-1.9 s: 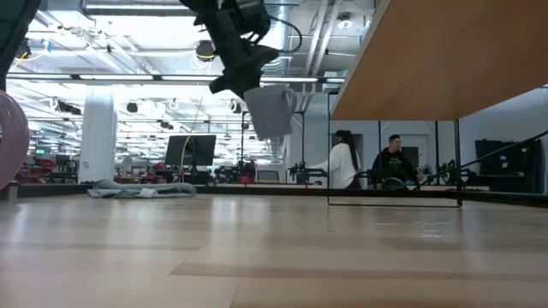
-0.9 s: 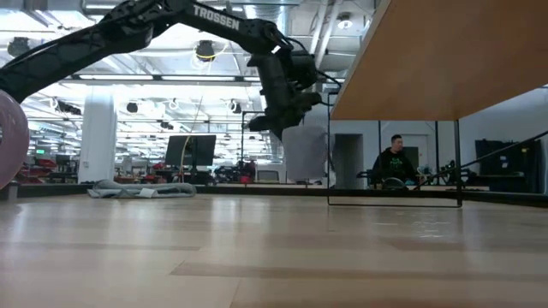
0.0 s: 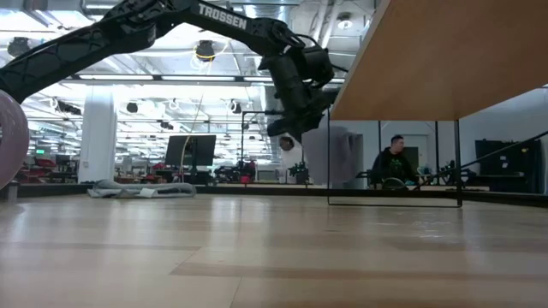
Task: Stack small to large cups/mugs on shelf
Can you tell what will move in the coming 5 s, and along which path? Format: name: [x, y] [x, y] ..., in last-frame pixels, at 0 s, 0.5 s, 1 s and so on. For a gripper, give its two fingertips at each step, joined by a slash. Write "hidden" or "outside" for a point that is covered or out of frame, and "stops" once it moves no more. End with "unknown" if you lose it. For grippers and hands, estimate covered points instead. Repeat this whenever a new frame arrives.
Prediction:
smooth lavender mug: [330, 155] [336, 158] [340, 161] [345, 169] [350, 174] stops
robot's left gripper: [315, 154]/[315, 154] [324, 154]/[324, 154] [326, 166]/[326, 166] [333, 171]/[335, 171] [336, 169]/[341, 167] [340, 167]/[344, 164] [342, 165]/[349, 160] [339, 167]/[350, 159] [343, 164]/[354, 155] [335, 165]/[347, 156] [334, 166]/[346, 157]

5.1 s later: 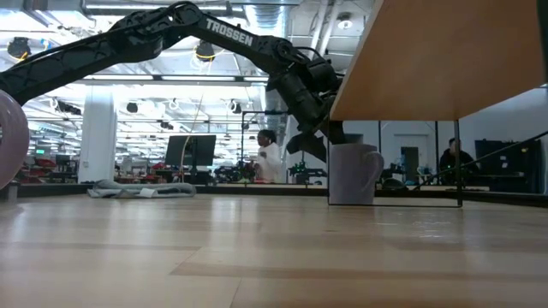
robot's left gripper: [333, 166]/[345, 157] [332, 166]/[344, 158] [333, 166]/[345, 157] [333, 164]/[344, 153] [337, 161]/[346, 148] [339, 157]/[347, 144] [342, 126]/[349, 112] [324, 73]/[327, 58] [295, 30]/[297, 16] [283, 25]/[283, 12] [256, 1]/outside
robot's right gripper: [462, 22]/[469, 27] [460, 21]/[468, 26] [460, 20]/[468, 26] [460, 20]/[468, 26] [460, 20]/[468, 26] [460, 20]/[468, 26] [460, 20]/[469, 26] [457, 17]/[467, 25] [452, 16]/[461, 26] [444, 23]/[455, 28] [446, 23]/[458, 25]

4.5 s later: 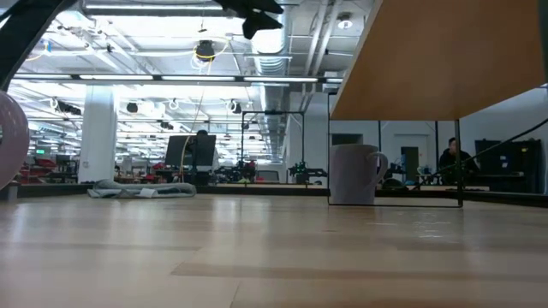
robot's left gripper: [283, 25]/[283, 12] [256, 1]/outside [222, 16]/[225, 4] [204, 18]/[201, 1] outside outside [151, 26]/outside [115, 41]/outside [20, 65]/[16, 25] outside outside
robot's right gripper: [444, 23]/[455, 28] [446, 23]/[458, 25] [444, 19]/[457, 22] [437, 8]/[451, 13] stops

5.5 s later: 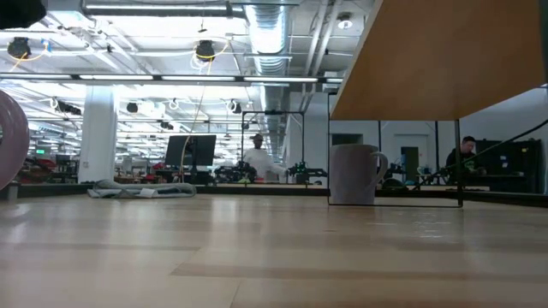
pink ribbed mug: [10, 139] [11, 140] [12, 140] [13, 141] [16, 143] [24, 144] [121, 80] [231, 19] [294, 5] [332, 2] [347, 3]
robot's left gripper: outside outside outside outside outside outside [70, 78]/[72, 77] [191, 16]/[192, 14] outside outside outside

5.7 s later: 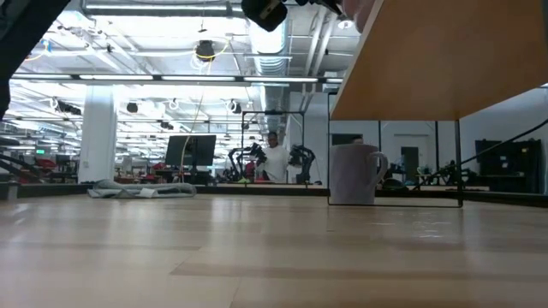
pink ribbed mug: [368, 5] [366, 9] [364, 12] [362, 15] [369, 11] [376, 6] [378, 5] [379, 4] [381, 3] [379, 4] [377, 6]
robot's left gripper: [338, 7]/[340, 5] [332, 13]/[334, 12] [330, 15]/[332, 14] [326, 28]/[327, 26] [338, 15]/[342, 10] [346, 6]/[352, 0] [348, 3]/outside [348, 1]/outside outside outside [343, 10]/[351, 2]

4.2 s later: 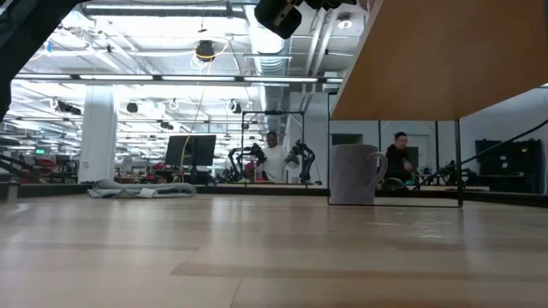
robot's left gripper: outside [345, 5]/outside [348, 11]/[356, 1] [358, 0]/outside outside outside outside outside outside outside outside
robot's right gripper: [442, 18]/[448, 19] [442, 18]/[448, 19] [442, 18]/[448, 19] [442, 19]/[448, 19] [442, 19]/[448, 19] [444, 22]/[450, 21] [447, 25]/[452, 24] [448, 26]/[453, 24] stops

